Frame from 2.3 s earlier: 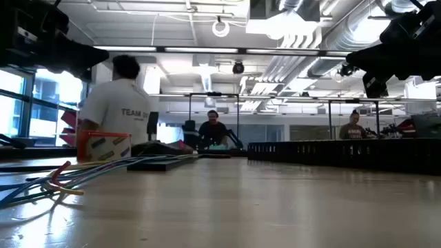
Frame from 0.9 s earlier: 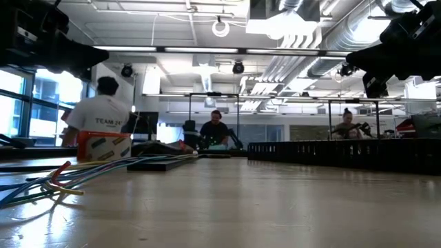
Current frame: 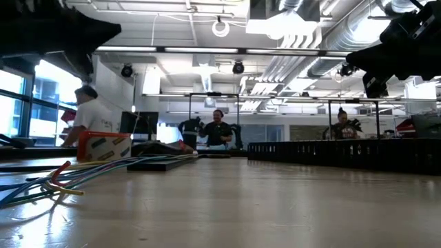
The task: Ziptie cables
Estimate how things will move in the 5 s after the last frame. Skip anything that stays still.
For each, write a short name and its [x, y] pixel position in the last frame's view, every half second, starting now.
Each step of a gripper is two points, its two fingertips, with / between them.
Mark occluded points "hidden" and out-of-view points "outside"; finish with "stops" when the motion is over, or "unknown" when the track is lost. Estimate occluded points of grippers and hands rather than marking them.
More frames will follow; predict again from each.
bundle of coloured cables: [86, 174] [86, 174] [86, 174] [89, 173] [109, 156] [141, 124] hidden [49, 50] [73, 84] [110, 24] hidden
robot's left gripper: [125, 31]/[125, 31] [188, 87]/[191, 85] [191, 144]/[206, 142] [191, 155]/[199, 155] [211, 97]/[211, 97] outside outside outside outside outside outside

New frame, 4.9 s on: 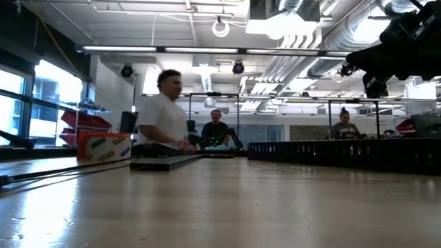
bundle of coloured cables: hidden [93, 105] [189, 150] [217, 177] stops
black zip tie: [69, 171] [72, 171] [131, 174] [177, 175] [183, 178] stops
black zip tie: [65, 168] [69, 168] [124, 169] [163, 171] [169, 174] stops
robot's left gripper: outside outside outside [421, 58]/[421, 58] [399, 82]/[413, 67] outside [146, 37]/[141, 18] [144, 42]/[140, 25] [137, 36]/[131, 17] outside outside
robot's right gripper: [346, 59]/[346, 60] [346, 59]/[346, 60] [346, 60]/[346, 60] [346, 60]/[346, 60] [346, 59]/[346, 60] [346, 60]/[346, 60] [344, 55]/[344, 55] [351, 7]/[351, 8] outside [179, 91]/[187, 106] [92, 195]/[127, 190]

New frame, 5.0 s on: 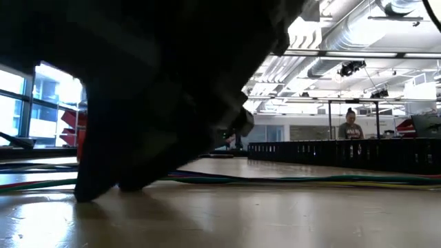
black zip tie: [183, 178] [187, 178] [187, 178] [183, 178] [194, 180] [253, 189] [307, 196] [317, 196] [317, 200] [321, 199] [325, 198]
black zip tie: [169, 174] [169, 174] [169, 174] [165, 174] [161, 174] [160, 173] [160, 173] [160, 173] [162, 173] [165, 173] [167, 174]
robot's left gripper: outside outside outside outside outside outside [130, 106]/[118, 95] [181, 145]/[179, 144] [232, 181]/[232, 182] [250, 176]/[251, 177] [245, 120]/[244, 120]
robot's right gripper: [92, 195]/[127, 190] [140, 167]/[166, 162] [128, 196]/[155, 190] [128, 192]/[144, 190] [159, 187]/[159, 187] [323, 215]/[324, 215] outside outside outside outside [382, 232]/[382, 232]

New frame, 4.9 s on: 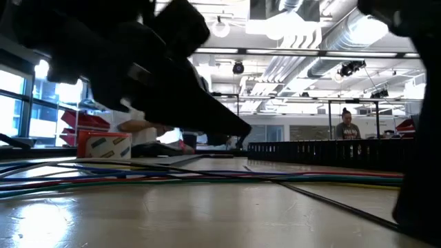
black zip tie: [324, 198] [327, 197] [327, 197] [327, 197] [316, 197] [289, 196] [277, 190] [289, 160] [314, 153] [322, 191] [322, 191]
robot's left gripper: [248, 132]/[248, 132] [220, 122]/[220, 122] [197, 106]/[197, 106] [195, 105]/[194, 104] [196, 105]/[195, 104] [196, 105]/[195, 104] [196, 104]/[195, 103] [200, 93]/[199, 92] [215, 76]/[215, 75] [211, 78]/[210, 77] [203, 77]/[201, 75]
robot's right gripper: [400, 238]/[400, 238] [380, 123]/[380, 123] [421, 134]/[414, 132] outside/[350, 197] [330, 240]/[285, 208] outside/[287, 241] [245, 219]/[245, 219] [285, 137]/[285, 137] [338, 72]/[338, 72] [353, 115]/[353, 115] [402, 220]/[331, 186]

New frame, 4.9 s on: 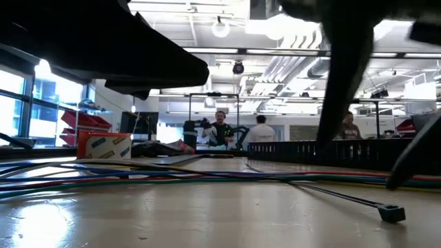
black zip tie: [322, 191] [322, 191] [326, 172] [330, 153] [334, 133] [336, 114] [336, 107] [333, 103] [335, 103] [337, 102] [338, 102]
robot's left gripper: [204, 78]/[203, 76] [205, 75]/[204, 73] [206, 75]/[204, 73] [208, 68]/[207, 66] [265, 50]/[266, 49] [334, 52]/[351, 43] [367, 73]/[383, 70] [370, 61]/[370, 61] [377, 70]/[377, 70] [381, 65]/[381, 65] [371, 61]/[371, 61]
robot's right gripper: [388, 191]/[327, 159] outside/[340, 247] [301, 242]/[301, 242] [296, 156]/[296, 156] [354, 68]/[354, 68] [352, 20]/[352, 20] outside [380, 10]/[379, 12] outside outside outside

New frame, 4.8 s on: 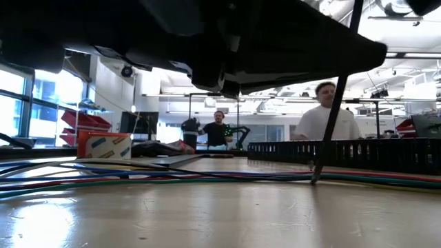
black zip tie: [338, 102] [339, 102] [341, 103] [341, 105] [324, 119] [300, 134] [304, 127] [306, 125] [306, 125] [306, 127] [315, 130]
black slotted tray: [350, 154] [350, 154] [350, 154] [350, 154] [350, 154] [350, 154] [347, 154] [342, 153] stops
robot's left gripper: [378, 61]/[378, 61] [371, 58]/[371, 58] [370, 59]/[370, 59] [369, 59]/[369, 59] [349, 94]/[349, 94] [320, 126]/[320, 126] [330, 100]/[330, 100] [331, 101]/[331, 101] [332, 103]/[332, 103] [330, 108]/[330, 108] [330, 108]/[330, 108]
robot's right gripper: outside outside outside outside [314, 108]/[316, 109] [270, 126]/[281, 128] [283, 149]/[293, 157] [284, 158]/[292, 161] [271, 157]/[280, 167] [271, 165]/[275, 172] [288, 165]/[288, 165]

